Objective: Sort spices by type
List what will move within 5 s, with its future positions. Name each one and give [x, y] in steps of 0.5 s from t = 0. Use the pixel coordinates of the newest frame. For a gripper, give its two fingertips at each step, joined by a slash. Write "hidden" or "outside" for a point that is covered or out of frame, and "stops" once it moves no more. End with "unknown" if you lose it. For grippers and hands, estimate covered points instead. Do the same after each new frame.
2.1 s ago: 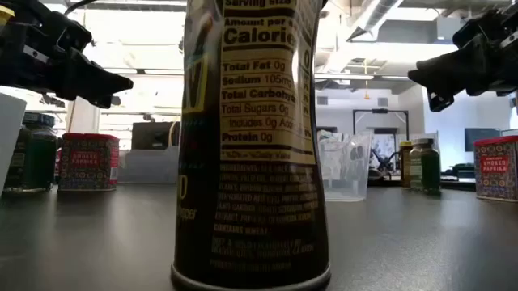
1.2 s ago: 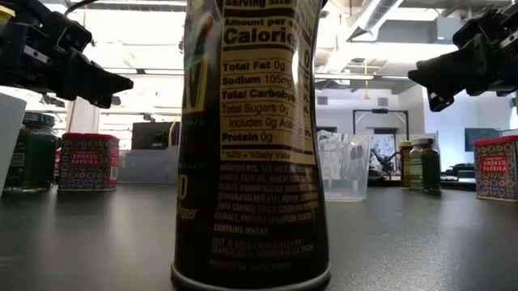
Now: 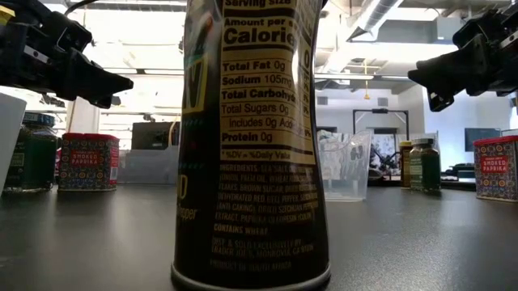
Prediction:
robot's left gripper: [128, 98]/[128, 98] [128, 98]/[128, 98] [128, 98]/[128, 98] [128, 97]/[128, 97] [129, 98]/[129, 98] [133, 107]/[130, 104] [136, 110]/[129, 99] [155, 64]/[153, 53] [162, 47]/[162, 36] [162, 54]/[162, 31] [167, 52]/[168, 29]

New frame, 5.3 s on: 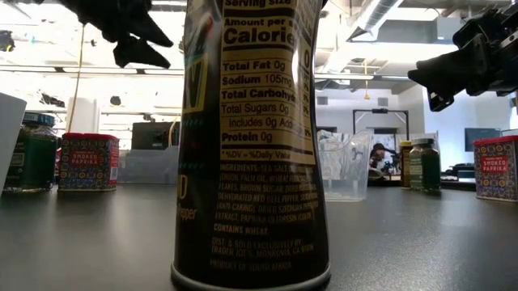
red smoked paprika tin: [88, 162] [88, 162] [88, 162] [88, 162] [88, 162] [93, 162] [114, 112] [135, 61] [155, 11] hidden hidden
robot's left gripper: [171, 64]/[173, 47] [138, 114]/[132, 105] [124, 123]/[112, 117] [108, 137]/[94, 133] [92, 152]/[78, 150] [100, 151]/[89, 149] [132, 120]/[121, 115] [159, 56]/[152, 41] [160, 1]/outside outside outside

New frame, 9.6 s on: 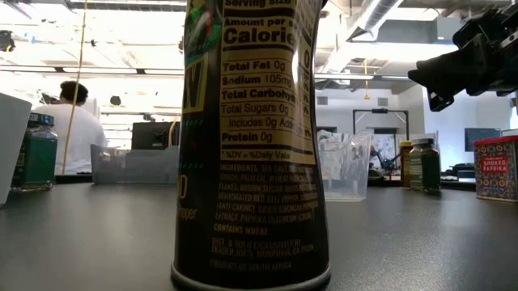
robot's left gripper: outside outside outside outside [93, 12]/outside [198, 60]/[190, 47] [215, 70]/[217, 62] [203, 66]/[207, 54] [180, 68]/[183, 53] [166, 53]/[166, 36] [167, 57]/[168, 42]
robot's right gripper: [419, 69]/[409, 79] [419, 69]/[409, 79] [419, 69]/[409, 79] [419, 69]/[409, 79] [419, 69]/[409, 79] [419, 69]/[409, 79] [418, 72]/[408, 76] [417, 72]/[408, 78] [408, 59]/[401, 66] [384, 36]/[383, 42] [398, 84]/[400, 86]

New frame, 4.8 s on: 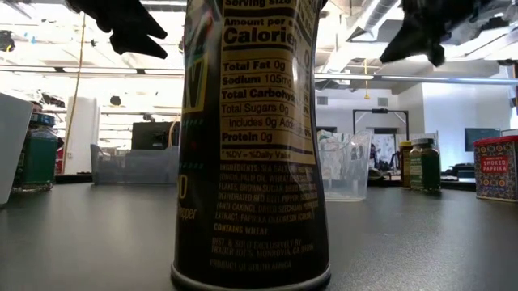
robot's left gripper: [168, 55]/[168, 39] [168, 61]/[170, 48] [168, 68]/[181, 42] [199, 63]/[217, 35] [235, 71]/[247, 48] [257, 85]/[255, 77] [257, 117]/[249, 115] [252, 140]/[245, 138] [251, 148]/[243, 146] [252, 158]/[244, 157] [252, 158]/[246, 159]
robot's right gripper: [380, 59]/[381, 63] [422, 102]/[424, 103] [422, 102]/[424, 103] [407, 98]/[409, 99] [401, 95]/[403, 97] [401, 96]/[403, 98] [398, 109]/[400, 110] stops

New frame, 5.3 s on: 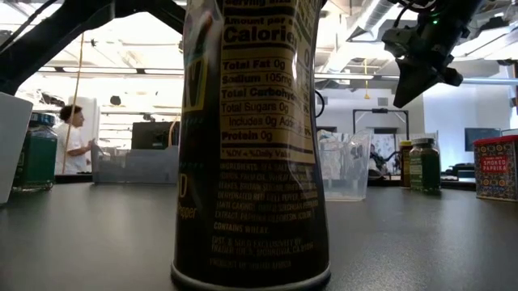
spice jar with green label: hidden hidden hidden hidden [146, 124] [136, 142] [136, 152] [134, 158] [136, 158] stops
robot's left gripper: [251, 159]/[247, 159] [244, 159]/[240, 159] [224, 122]/[221, 119] [182, 99]/[184, 94] [143, 118]/[142, 114] [138, 141]/[133, 140] [139, 147]/[136, 147] [134, 153]/[133, 153] [137, 153]/[137, 154] stops

